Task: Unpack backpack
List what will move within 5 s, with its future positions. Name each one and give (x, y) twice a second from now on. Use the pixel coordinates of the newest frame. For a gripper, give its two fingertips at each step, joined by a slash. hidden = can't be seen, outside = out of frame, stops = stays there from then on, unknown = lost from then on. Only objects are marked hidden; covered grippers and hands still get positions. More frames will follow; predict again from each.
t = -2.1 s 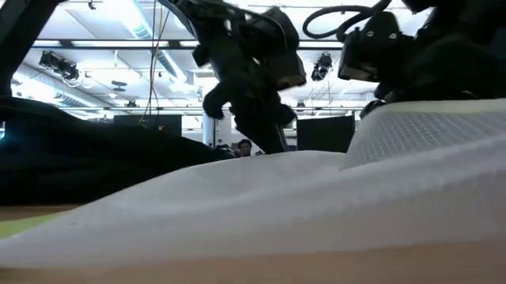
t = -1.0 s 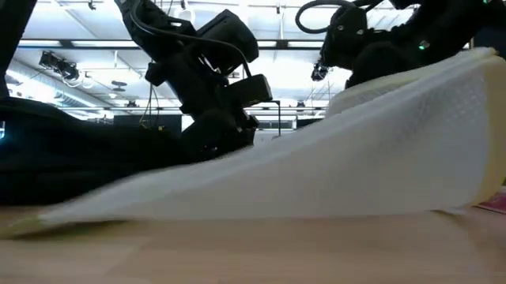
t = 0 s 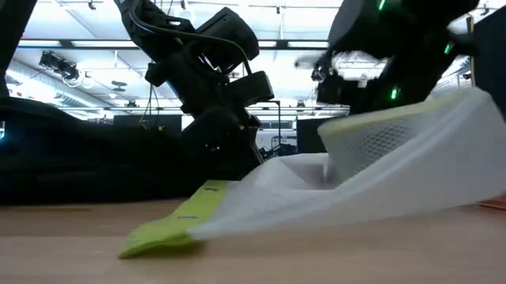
white mesh pouch with yellow trim: (348, 174) (331, 168) (322, 182) (320, 196) (320, 197) (320, 197) (318, 194) (319, 189) (323, 185) (308, 179) (311, 178)
robot's left gripper: (269, 181)/(269, 181) (268, 181)/(268, 181) (268, 182)/(268, 182) (267, 182)/(267, 182) (266, 183)/(266, 183) (265, 184)/(265, 184) (266, 183)/(266, 183) (273, 177)/(273, 177) (272, 192)/(272, 192) (292, 195)/(292, 195) (285, 201)/(285, 201)
robot's right gripper: (330, 191)/(340, 182) (340, 193)/(343, 188) (386, 155)/(384, 155) (420, 143)/(423, 139) (408, 179)/(409, 171) (416, 179)/(415, 165) (439, 170)/(430, 163) (388, 171)/(384, 166) (345, 188)/(344, 178) (306, 200)/(313, 188) (306, 198)/(309, 189)

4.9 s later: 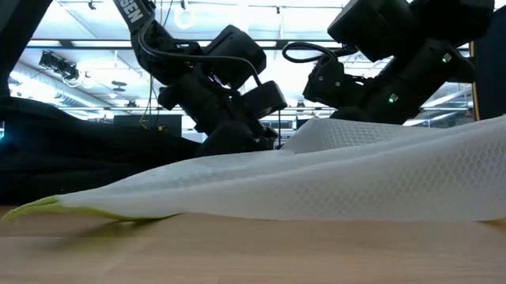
white mesh pouch with yellow trim: (308, 177) (320, 180) (312, 192) (308, 197) (308, 194) (294, 205) (285, 215) stops
round pink patterned tin: hidden hidden hidden hidden hidden (492, 104) (495, 116) (499, 136) (504, 156) stops
robot's left gripper: (289, 198)/(289, 198) (279, 207)/(279, 207) (277, 208)/(277, 208) (277, 209)/(277, 209) (276, 209)/(276, 209) (264, 216)/(264, 216) (265, 215)/(265, 215) (267, 214)/(267, 214) (269, 213)/(269, 213) stops
robot's right gripper: (301, 196)/(305, 186) (347, 205)/(340, 195) (421, 199)/(392, 191) (461, 203)/(416, 195) (504, 208)/(441, 199) outside/(475, 159) outside outside outside outside outside

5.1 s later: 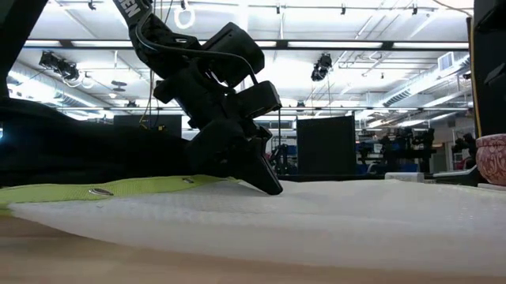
white mesh pouch with yellow trim: (285, 217) (285, 217) (285, 217) (282, 218) (279, 220) (273, 222) (273, 222) (273, 222) (273, 222) (276, 215) (282, 204)
round pink patterned tin: (504, 160) (504, 160) (504, 160) (502, 154) (499, 143) (490, 114) hidden (504, 183) (498, 183) (493, 184) (492, 185)
robot's left gripper: (273, 212)/(273, 212) (273, 212)/(273, 212) (273, 212)/(273, 212) (273, 211)/(273, 211) (280, 205)/(280, 205) (291, 159)/(291, 159) (296, 141)/(296, 141) (294, 143)/(294, 143) (304, 117)/(300, 116) (146, 148)/(129, 144) (129, 234)/(117, 240)
robot's right gripper: outside outside/(481, 137) outside/(480, 158) outside/(492, 181) outside/(496, 183) outside/(479, 145) outside outside outside/(495, 219) outside/(480, 216) outside/(483, 215)

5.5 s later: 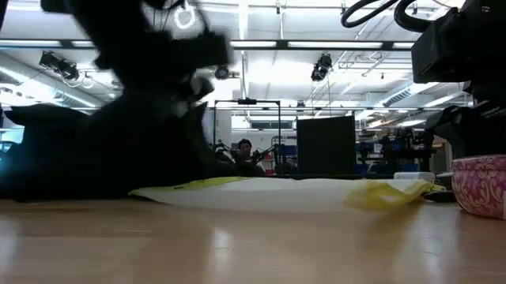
white mesh pouch with yellow trim: (289, 193) (284, 193) (287, 190) (297, 188) (298, 191) (298, 195) (312, 183) (352, 150) (351, 142) (347, 142) (344, 141)
round pink patterned tin: (491, 186) (456, 182) (416, 173) (379, 162) (367, 158) (373, 156) (405, 148) (417, 138) (394, 150) (369, 178) (360, 182)
robot's left gripper: (215, 172)/(213, 176) (346, 68)/(350, 67) (356, 105)/(379, 109) (333, 127)/(360, 133) (307, 155)/(333, 161) (318, 200)/(339, 209) (325, 203)/(325, 203) (368, 129)/(368, 129) (389, 109)/(389, 109) (384, 115)/(384, 115) (381, 120)/(381, 120)
robot's right gripper: outside/(484, 215) (498, 214)/(444, 206) (421, 198)/(394, 195) (370, 179)/(354, 181) (359, 174)/(345, 177) (360, 174)/(345, 177) (436, 172)/(399, 179) (439, 185)/(406, 184) (363, 158)/(350, 161) (383, 149)/(360, 158) (460, 66)/(412, 91)

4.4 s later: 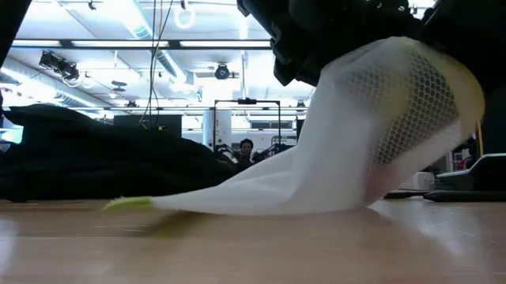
white mesh pouch with yellow trim: (348, 142) (344, 142) (344, 138) (340, 132) (328, 113) (342, 98) (334, 121) (323, 135) (304, 125) (293, 126) (297, 126)
round pink patterned tin: (372, 177) (360, 181) (363, 183) (359, 182) (339, 172) (348, 161) (337, 169) (324, 175) (308, 176) (298, 178) (296, 178)
robot's left gripper: (388, 111)/(388, 111) (382, 119)/(382, 119) (382, 119)/(382, 119) (373, 107)/(373, 107) (341, 67)/(341, 67) (311, 30)/(311, 30) (301, 85)/(301, 85) (301, 91)/(301, 91) (252, 90)/(252, 90) (247, 95)/(247, 95) (247, 88)/(247, 88)
robot's right gripper: (375, 159)/(354, 165) (429, 69)/(393, 94) (504, 176)/(440, 162) (430, 183)/(426, 180) (391, 73)/(391, 73) (383, 39)/(383, 39) (404, 91)/(404, 91) (400, 100)/(400, 100) (426, 77)/(426, 77) (455, 80)/(451, 80) (443, 68)/(440, 67)

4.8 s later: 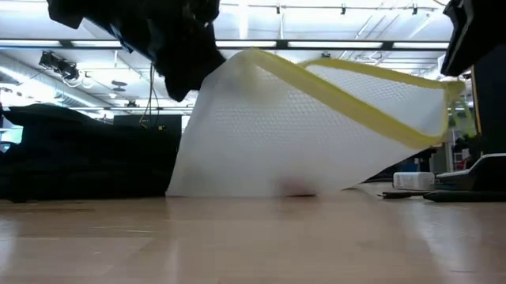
white mesh pouch with yellow trim: (293, 126) (304, 126) (304, 126) (304, 126) (304, 126) (304, 126) (305, 126) (306, 124) (294, 128) stops
round pink patterned tin: (296, 178) (294, 178) (294, 178) (294, 178) (294, 178) (294, 178) (294, 178) (293, 178) (285, 177) stops
small white box: (414, 181) (414, 181) (414, 181) (413, 180) (410, 175) (403, 139) (388, 66) (381, 33) (343, 120) (328, 176) (328, 180)
robot's left gripper: (248, 92)/(248, 92) (246, 92)/(246, 92) (244, 94)/(244, 94) (244, 93)/(244, 93) (245, 92)/(245, 92) (244, 92)/(244, 92) (245, 92)/(245, 92) (252, 80)/(252, 80) stops
robot's right gripper: (449, 74)/(445, 74) (425, 97)/(425, 93) (405, 149)/(405, 146) (413, 172)/(419, 171) (413, 187)/(416, 184) (400, 157)/(403, 156) (379, 37)/(372, 54) (408, 37)/(384, 67) (348, 112)/(342, 126) (413, 32)/(379, 70) outside/(496, 124)

